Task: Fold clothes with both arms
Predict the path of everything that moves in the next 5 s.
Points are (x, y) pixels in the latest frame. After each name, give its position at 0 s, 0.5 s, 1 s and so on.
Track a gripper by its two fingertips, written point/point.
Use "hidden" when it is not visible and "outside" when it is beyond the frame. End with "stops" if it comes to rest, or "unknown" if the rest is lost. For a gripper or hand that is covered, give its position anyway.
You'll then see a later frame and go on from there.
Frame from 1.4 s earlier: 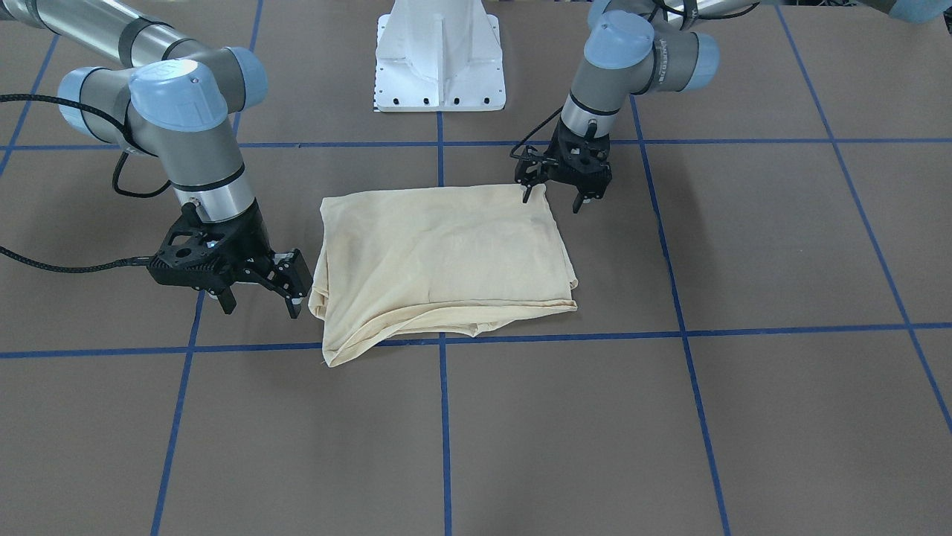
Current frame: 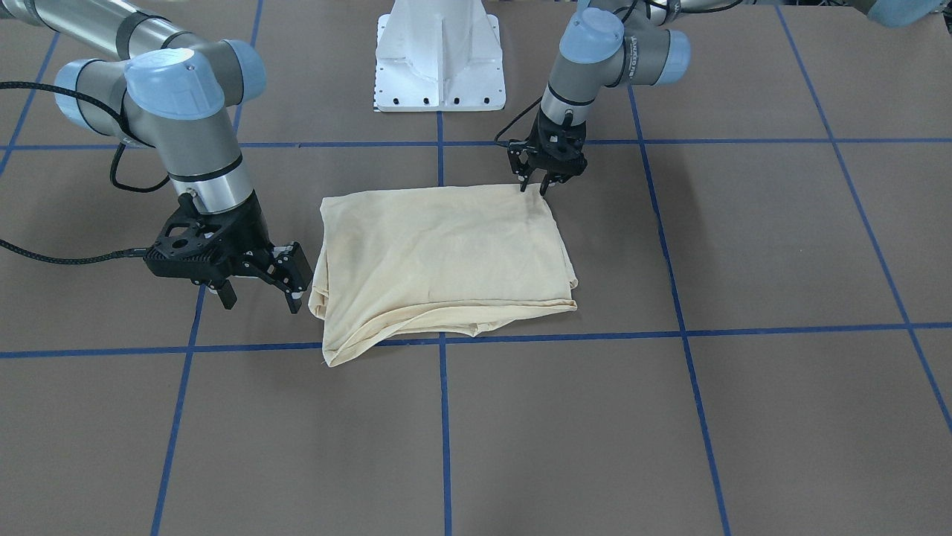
cream folded garment: (439, 266) (465, 283) (491, 300) (516, 316) (530, 343) (534, 351) stops
robot's left gripper: (543, 193)/(523, 188) (535, 192)/(535, 192) (581, 234)/(581, 234) (638, 369)/(637, 369) (617, 449)/(615, 448) (661, 451)/(613, 437) (706, 422)/(644, 400) (734, 412)/(671, 386) stops
robot's right gripper: (295, 310)/(235, 306) (296, 310)/(235, 306) (297, 310)/(237, 306) (301, 309)/(241, 306) (303, 309)/(243, 306) (324, 304)/(266, 298) (405, 279)/(353, 265) (487, 272)/(440, 255) (505, 262)/(465, 244) stops

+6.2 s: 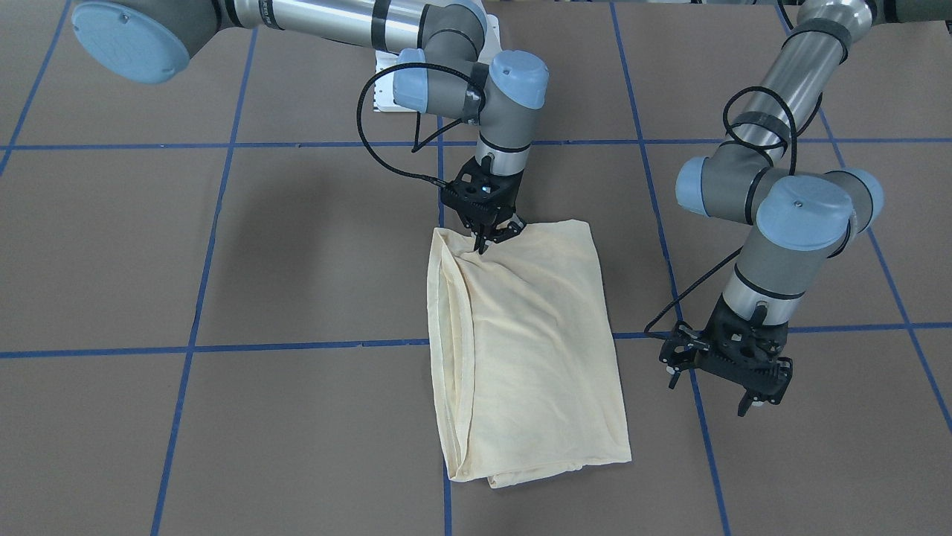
cream folded garment: (527, 353) (493, 324) (462, 297) (457, 288) (454, 281) stops
robot's left gripper: (737, 410)/(674, 385) (735, 409)/(672, 384) (734, 405)/(671, 380) (733, 404)/(670, 379) (708, 370)/(647, 348) (622, 260)/(572, 242) (547, 197)/(504, 186) (518, 175)/(491, 171) (508, 165)/(484, 161) (494, 163)/(493, 163) (497, 162)/(496, 162)
robot's right gripper: (480, 251)/(478, 250) (421, 243)/(419, 242) (399, 202)/(398, 202) (407, 183)/(405, 182) (409, 188)/(380, 180) (386, 175)/(334, 167) (369, 173)/(318, 169) (368, 174)/(317, 169) (369, 173)/(318, 169) (370, 174)/(320, 170) (380, 180)/(336, 171)

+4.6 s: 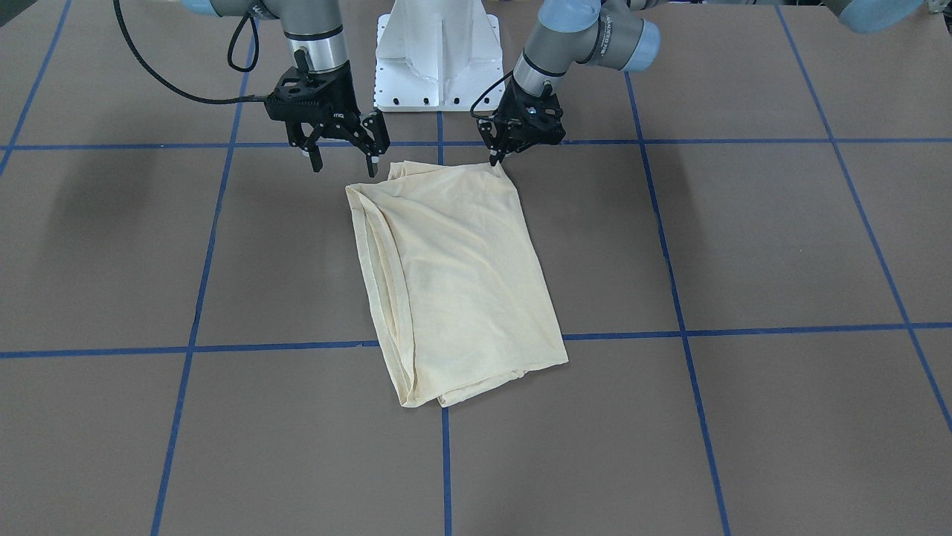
cream folded garment: (454, 281) (454, 281) (454, 281) (454, 281) (454, 281) (454, 281) (454, 281) (455, 280) (450, 265) (444, 243) (442, 248)
robot's left gripper: (495, 163)/(494, 163) (497, 162)/(496, 161) (497, 161)/(496, 161) (497, 162)/(496, 162) (498, 163)/(497, 163) (499, 164)/(498, 164) (500, 165)/(498, 165) (499, 164)/(498, 164) (496, 132)/(495, 132) (499, 102)/(498, 101) (506, 166)/(504, 166)
robot's right gripper: (372, 176)/(321, 171) (385, 178)/(342, 168) (396, 183)/(365, 172) (406, 185)/(376, 174) (409, 188)/(380, 177) (417, 191)/(388, 179) (413, 190)/(392, 180) (404, 183)/(403, 183) (396, 151)/(395, 150) (387, 112)/(386, 112) (390, 171)/(389, 170)

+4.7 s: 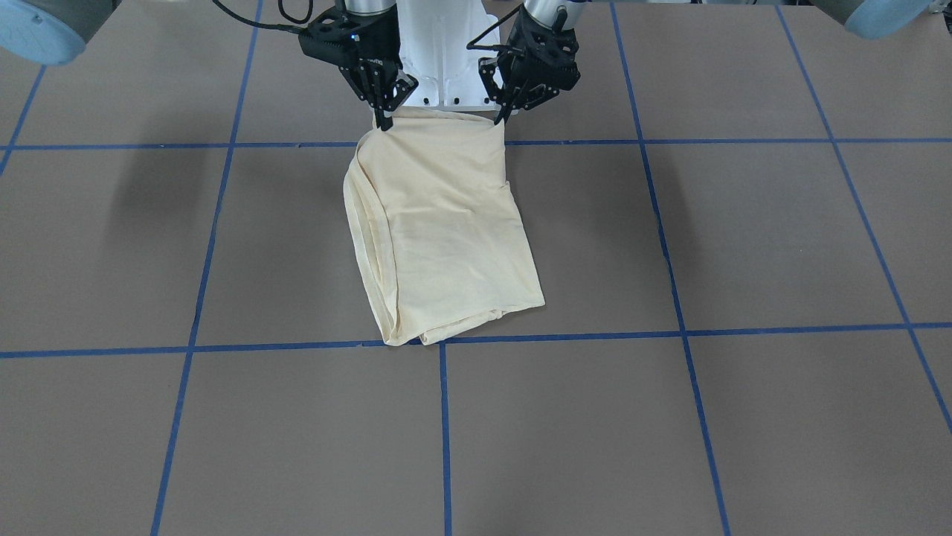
cream folded garment: (440, 232) (444, 255) (448, 269) (452, 283) (452, 287) stops
robot's left gripper: (500, 123)/(499, 123) (521, 211)/(520, 211) (554, 267)/(552, 267) (554, 292)/(552, 292) (561, 301)/(543, 297) (602, 302)/(548, 284) (607, 302)/(552, 283) (609, 302)/(554, 283) (611, 299)/(555, 280) (627, 266)/(569, 245) (731, 253)/(664, 228)
robot's right gripper: (386, 130)/(385, 130) (396, 210)/(394, 210) (410, 293)/(409, 292) (421, 326)/(420, 325) (426, 332)/(411, 326) (461, 315)/(411, 297) (458, 308)/(409, 289) (432, 337)/(381, 320) (416, 386)/(361, 371) (398, 385)/(337, 373) (169, 338)/(94, 338)

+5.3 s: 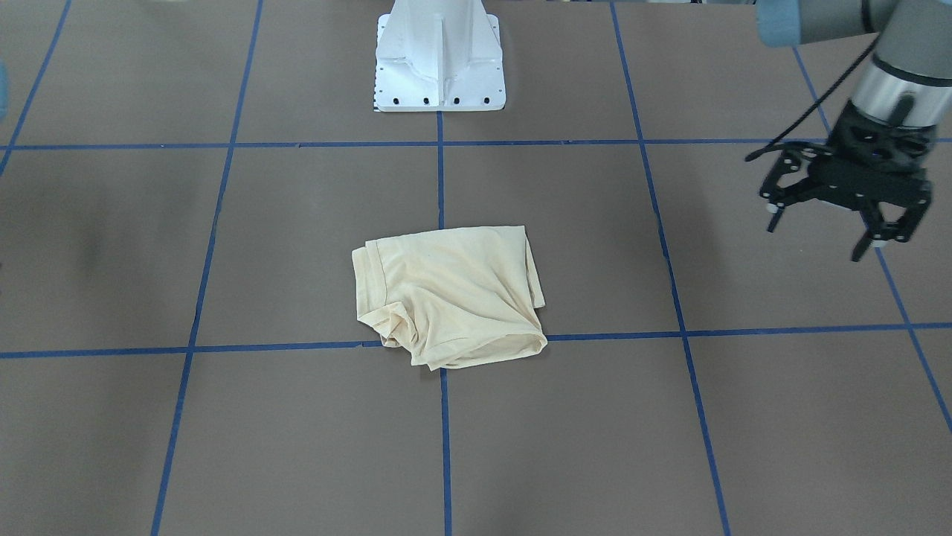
robot's left gripper: (848, 257)/(772, 230) outside/(894, 219) outside outside outside stops

